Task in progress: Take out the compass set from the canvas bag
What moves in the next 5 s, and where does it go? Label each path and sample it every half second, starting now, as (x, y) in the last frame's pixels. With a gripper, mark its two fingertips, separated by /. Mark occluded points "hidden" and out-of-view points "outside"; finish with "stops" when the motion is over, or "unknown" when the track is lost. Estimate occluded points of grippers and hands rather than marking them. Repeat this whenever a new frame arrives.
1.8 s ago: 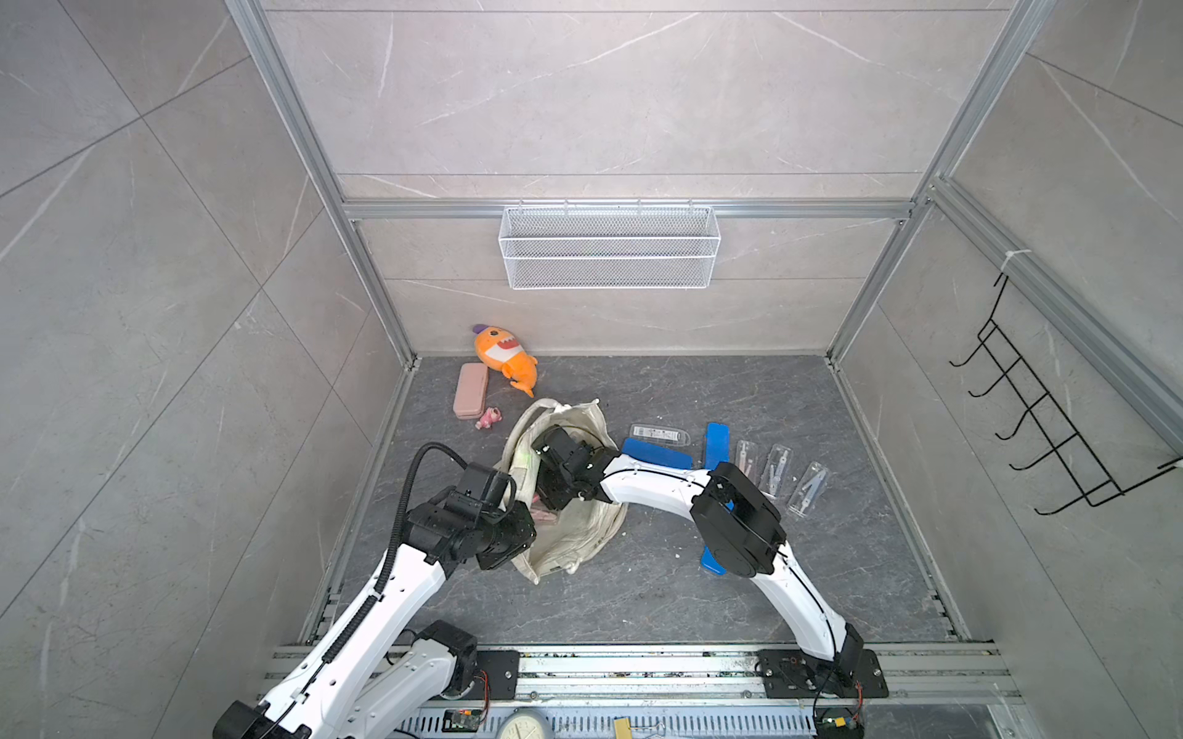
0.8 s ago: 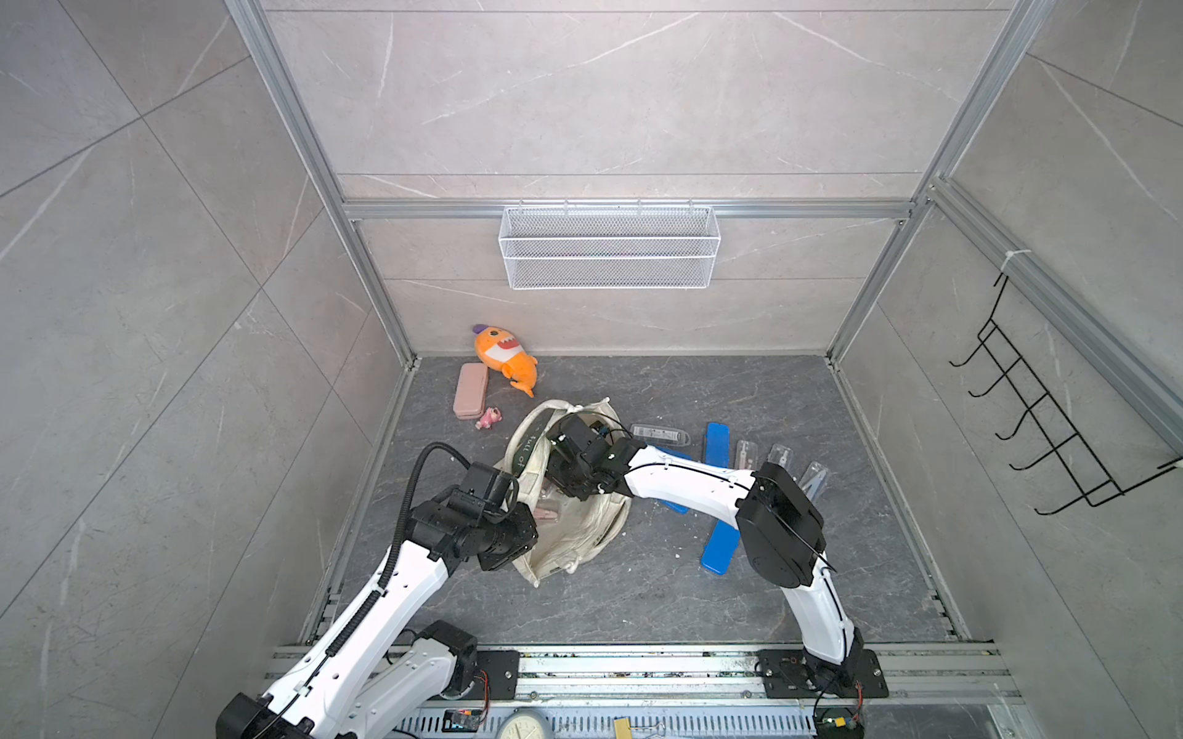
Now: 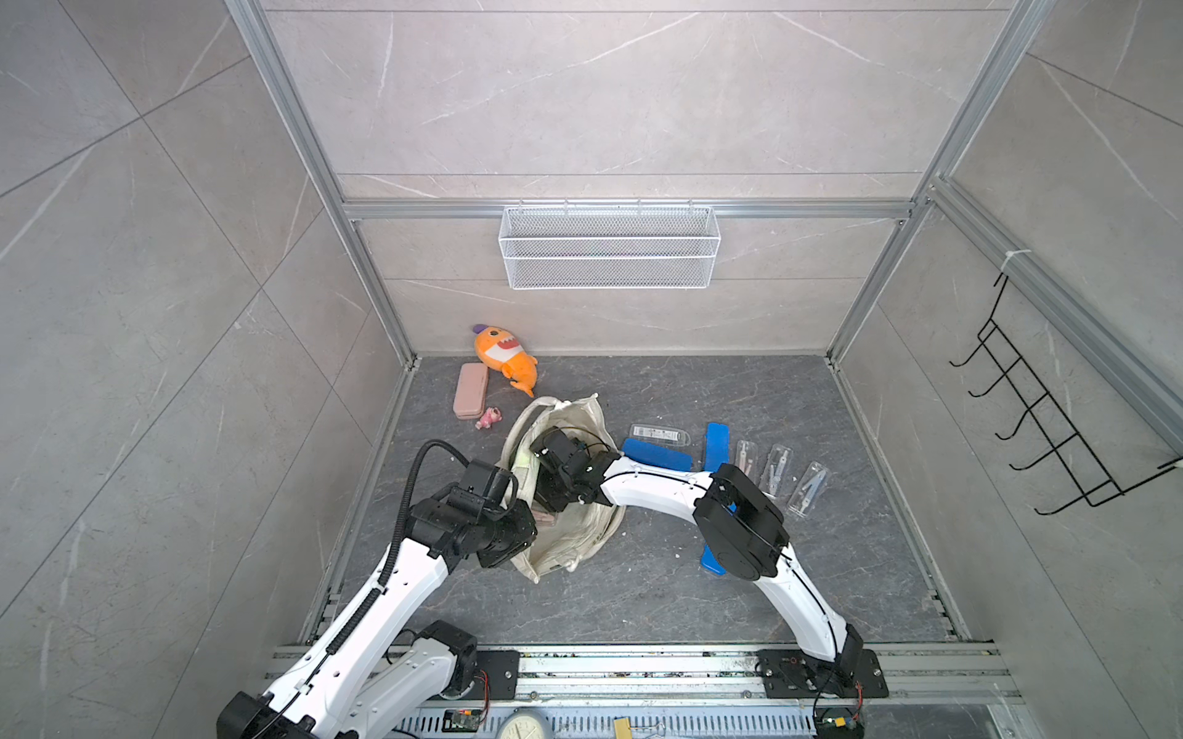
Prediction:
bright pink case: hidden hidden (555, 492) (585, 490) (661, 474) (712, 499) (750, 527) (762, 538) (757, 541) (750, 540) (743, 537)
robot's right gripper: (519, 481)/(534, 496) (515, 485)/(521, 490) (547, 478)/(554, 483) (586, 469)/(593, 474) (663, 452)/(670, 457) (740, 486)/(747, 493) (768, 511)/(773, 519) (775, 522)/(781, 529) (769, 526)/(775, 532) (757, 527)/(763, 533) (746, 518)/(755, 527)

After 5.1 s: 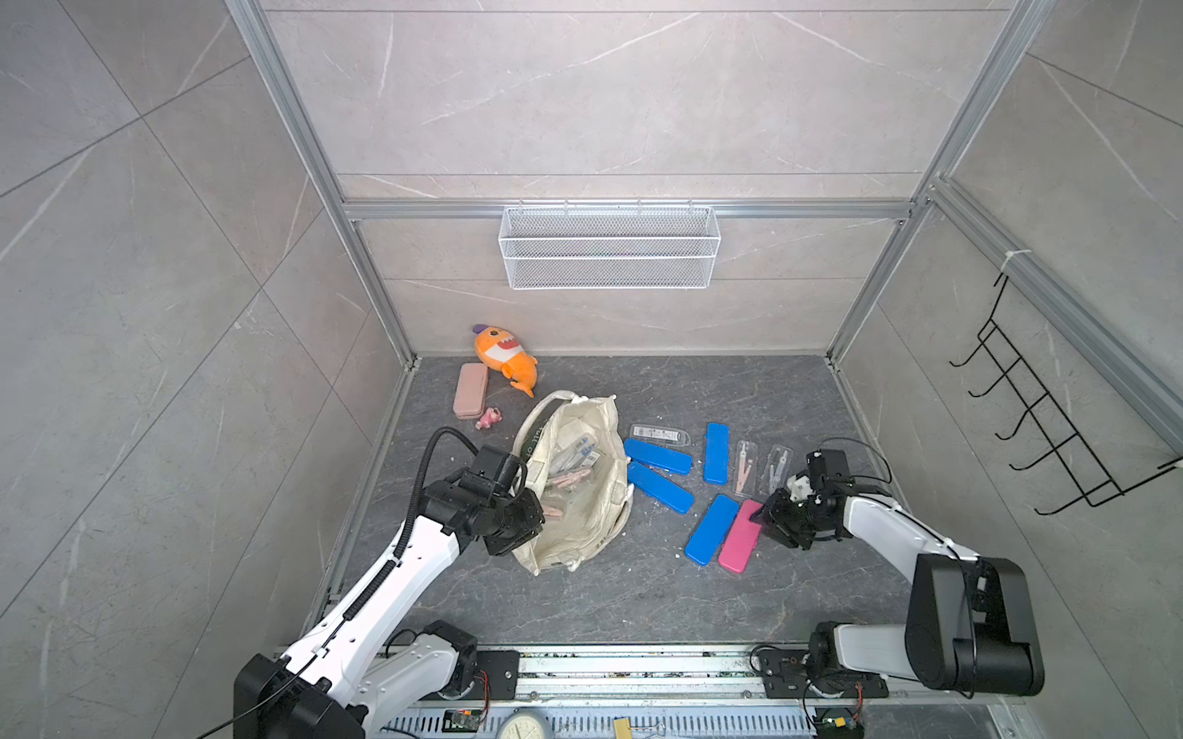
clear case with pink compass: (573, 473) (573, 473) (573, 473) hidden hidden hidden hidden hidden hidden (606, 480) (678, 475)
robot's right gripper: (750, 518)/(763, 531) (745, 491)/(761, 504) (628, 478)/(646, 483) (559, 494)/(580, 502) (565, 485)/(587, 505) (571, 470)/(589, 492) (572, 471)/(580, 480) (575, 468)/(582, 473) (582, 466)/(591, 469) (607, 469)/(615, 472) (681, 470)/(689, 473)

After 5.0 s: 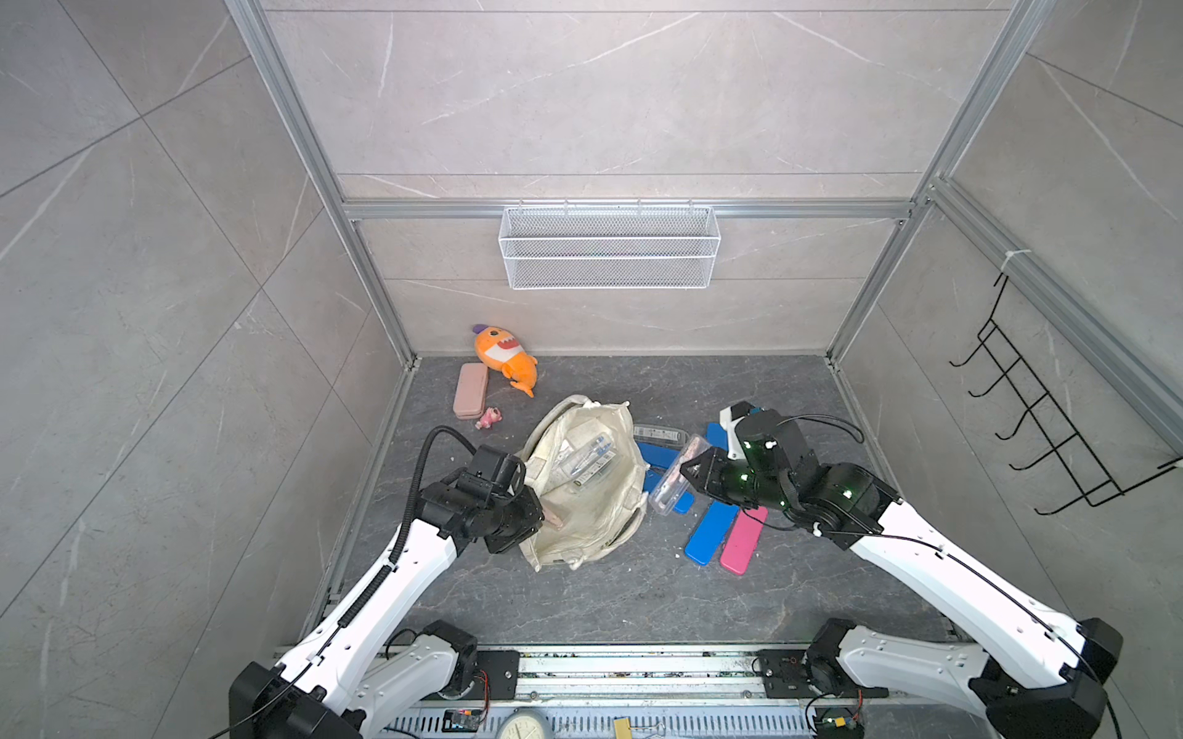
clear case with pink compass: (678, 475) (664, 547) (647, 551) (661, 560) stops
robot's right gripper: (681, 470)/(689, 473) (662, 541)/(670, 543) (646, 542)/(653, 544) (662, 545)/(676, 551) (670, 515)/(689, 524) (575, 511)/(595, 511) (557, 527)/(580, 534) (561, 493)/(582, 510) (564, 488)/(581, 504) (568, 484)/(576, 491) (562, 477)/(570, 481)

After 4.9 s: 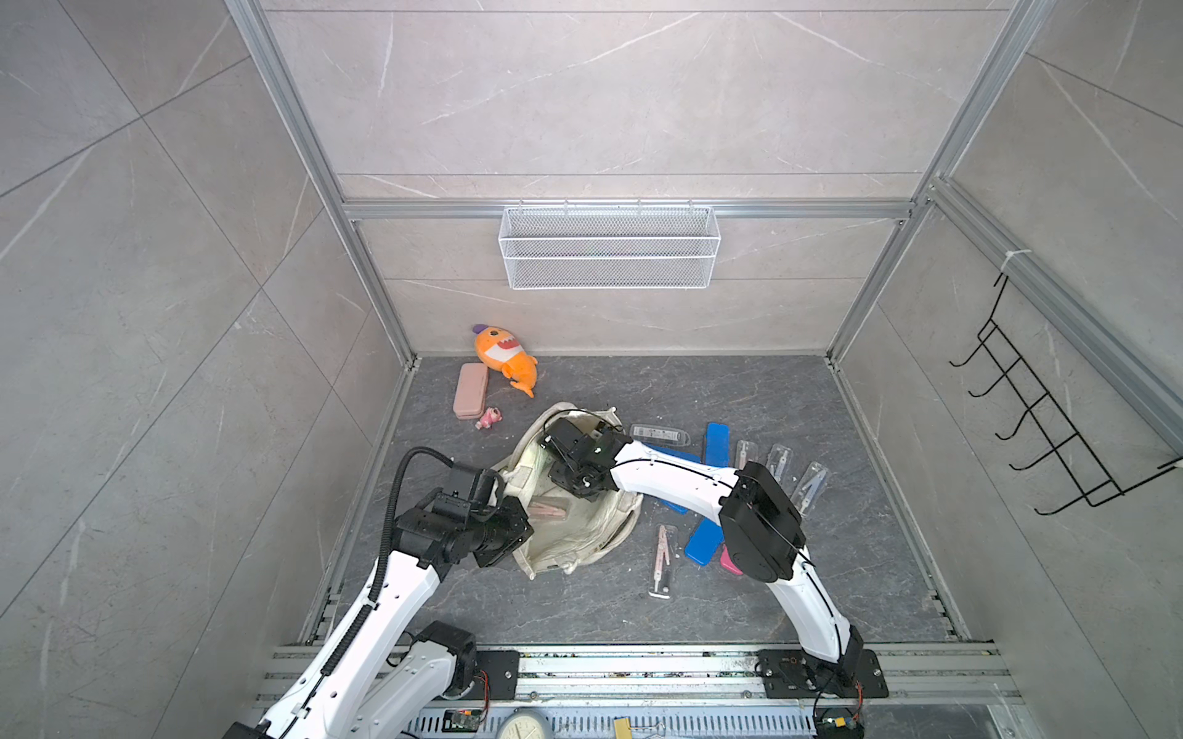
cream canvas bag: (567, 490) (566, 490) (566, 488) (567, 487) (562, 483) (554, 484) (550, 489) (549, 491) (549, 491) (547, 494) (547, 503)
clear case with white label: hidden hidden hidden (608, 488) (630, 517) (636, 541) (633, 549) stops
robot's left gripper: (534, 530)/(534, 529) (534, 531)/(534, 531) (536, 530)/(536, 529) (536, 527)/(536, 526) (520, 511)/(520, 511) (491, 498)/(491, 497) (494, 504)/(495, 503) (501, 511)/(501, 510) (503, 514)/(504, 514) (503, 516)/(504, 516) (506, 524)/(506, 523)
robot's right gripper: (565, 477)/(572, 481) (545, 499)/(554, 501) (561, 520)/(571, 521) (593, 526)/(603, 525) (635, 555)/(644, 554) (626, 575)/(635, 576) (621, 573)/(629, 575) (626, 573)/(639, 578) (636, 548)/(654, 556) (581, 520)/(603, 521) (526, 543)/(550, 544)

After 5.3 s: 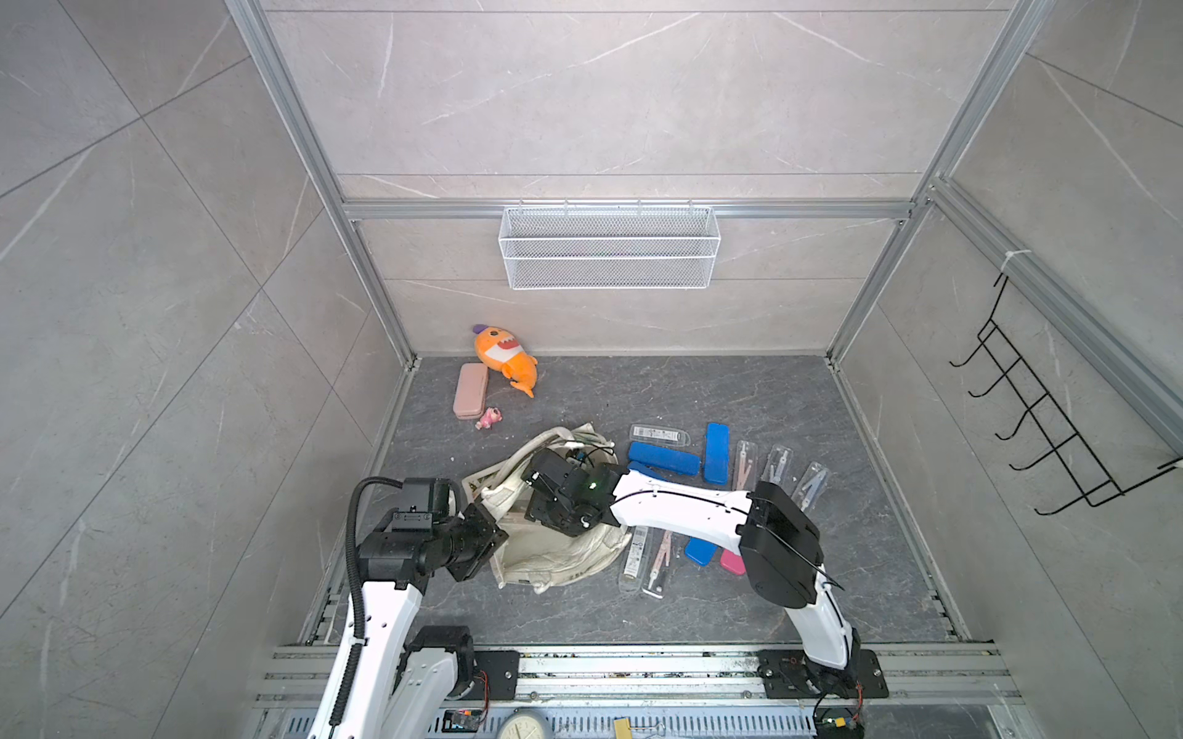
cream canvas bag: (547, 508) (545, 508) (545, 510) (544, 509) (541, 507) (539, 506) (538, 506) (538, 505) (541, 498) (546, 484) (547, 469)
clear case with pink compass: hidden (529, 517) (527, 520) (527, 517) hidden hidden hidden hidden (554, 529) (620, 522) (673, 493)
robot's left gripper: (508, 535)/(509, 534) (509, 539)/(510, 538) (510, 539)/(510, 539) (510, 543)/(511, 542) (510, 544)/(511, 543) (511, 543)/(511, 543) (510, 542)/(511, 542) (510, 542)/(511, 541) (513, 537)/(513, 537) (514, 515)/(514, 515) (507, 502)/(507, 502)
robot's right gripper: (529, 510)/(555, 520) (532, 499)/(558, 516) (528, 502)/(552, 520) (519, 500)/(535, 513) (509, 494)/(525, 505) (491, 500)/(505, 507) (499, 515)/(510, 520) (500, 515)/(507, 518) (555, 518)/(562, 519) (647, 505)/(654, 507) (685, 486)/(692, 489)

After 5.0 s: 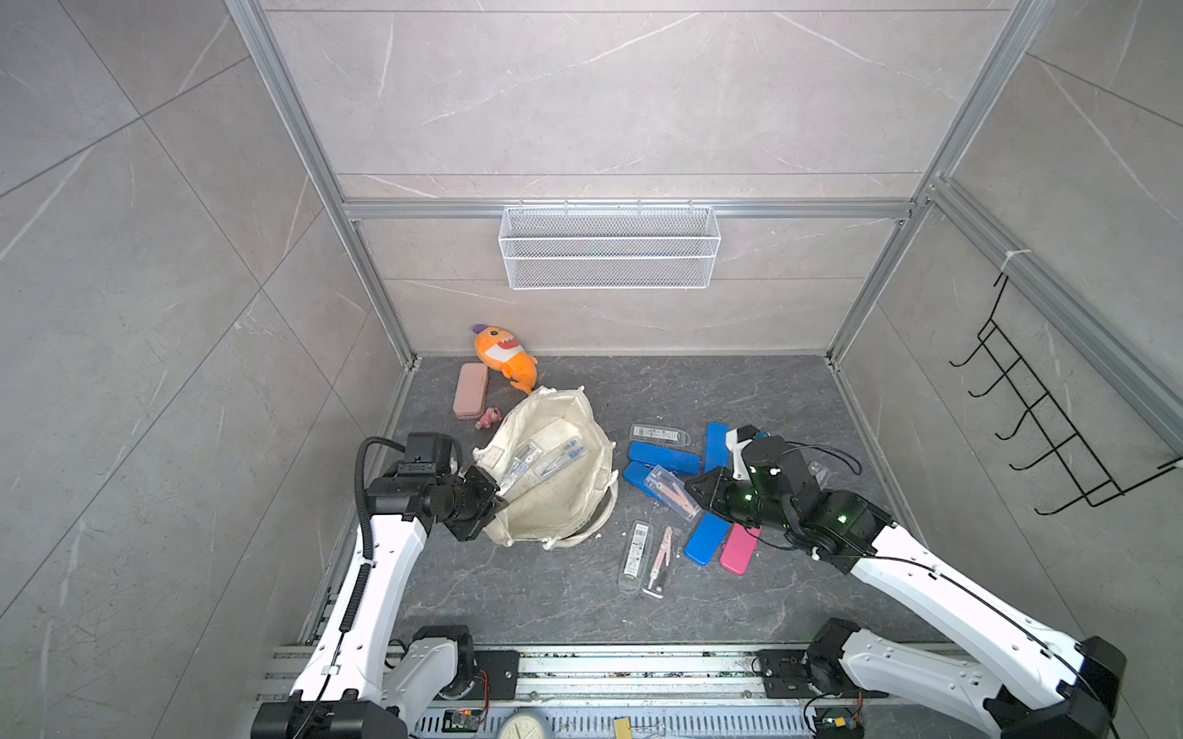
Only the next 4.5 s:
cream canvas bag: (547, 469) (540, 473) (535, 479) (535, 483) (534, 484) (532, 492) (530, 504) (535, 508) stops
clear case with pink compass: (673, 493) (645, 469) (622, 451) hidden hidden hidden hidden hidden hidden hidden
robot's left gripper: (507, 502)/(507, 502) (479, 498)/(479, 497) (482, 501)/(482, 501) (484, 507)/(484, 506) (485, 508)/(485, 508) (490, 523)/(491, 523) (497, 538)/(497, 537) (504, 544)/(504, 544) (510, 548)/(511, 547) (514, 546)/(514, 545)
robot's right gripper: (685, 486)/(692, 489) (631, 453)/(638, 457) (617, 445)/(623, 450) (607, 480)/(618, 488) (618, 465)/(635, 477) (522, 500)/(539, 500) (519, 532)/(540, 537) (518, 500)/(541, 517) (495, 485)/(515, 504) (498, 479)/(513, 497)

